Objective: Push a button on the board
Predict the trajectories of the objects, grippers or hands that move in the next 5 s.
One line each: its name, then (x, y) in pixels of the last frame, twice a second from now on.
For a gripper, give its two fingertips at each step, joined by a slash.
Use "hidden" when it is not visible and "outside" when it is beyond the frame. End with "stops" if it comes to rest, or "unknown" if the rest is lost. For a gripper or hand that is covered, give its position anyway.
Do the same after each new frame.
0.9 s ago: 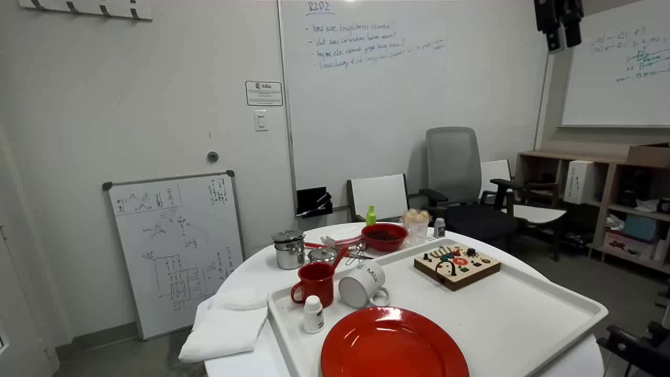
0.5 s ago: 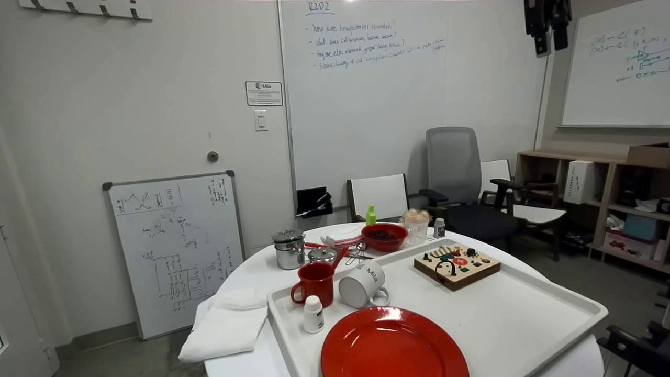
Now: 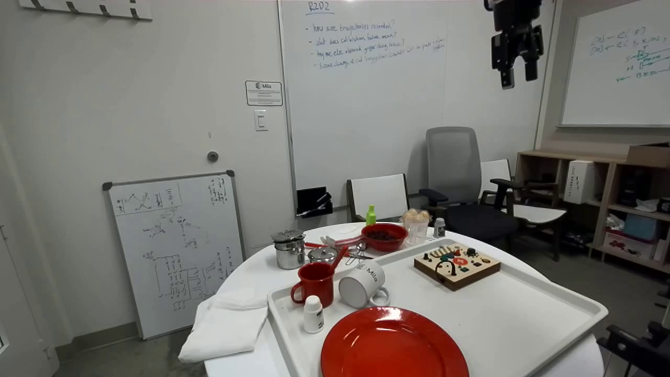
gripper: (531, 81)/(508, 90) (523, 132)/(496, 140) (522, 135)/(495, 142) (499, 162)/(474, 171) (474, 206)/(450, 212) (470, 214)/(446, 220) (463, 225)/(439, 231) (456, 244)/(441, 248) (449, 251)/(447, 252) stops

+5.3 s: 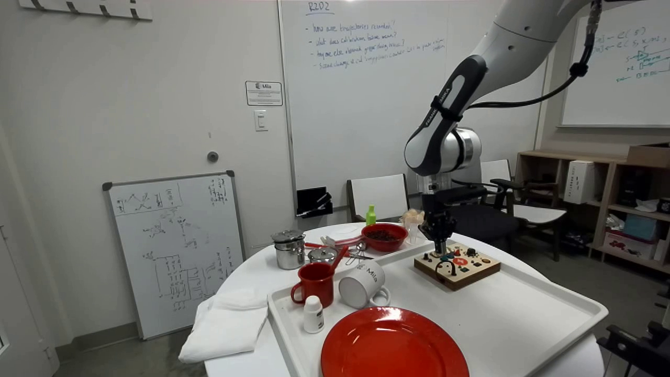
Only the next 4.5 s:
gripper: (441, 254)/(441, 254) (440, 259)/(440, 259) (440, 261)/(440, 261) (440, 262)/(440, 262) (439, 263)/(439, 263) (440, 264)/(439, 264) (440, 265)/(439, 265) (438, 263)/(438, 263) (437, 241)/(437, 241) (432, 235)/(432, 235)

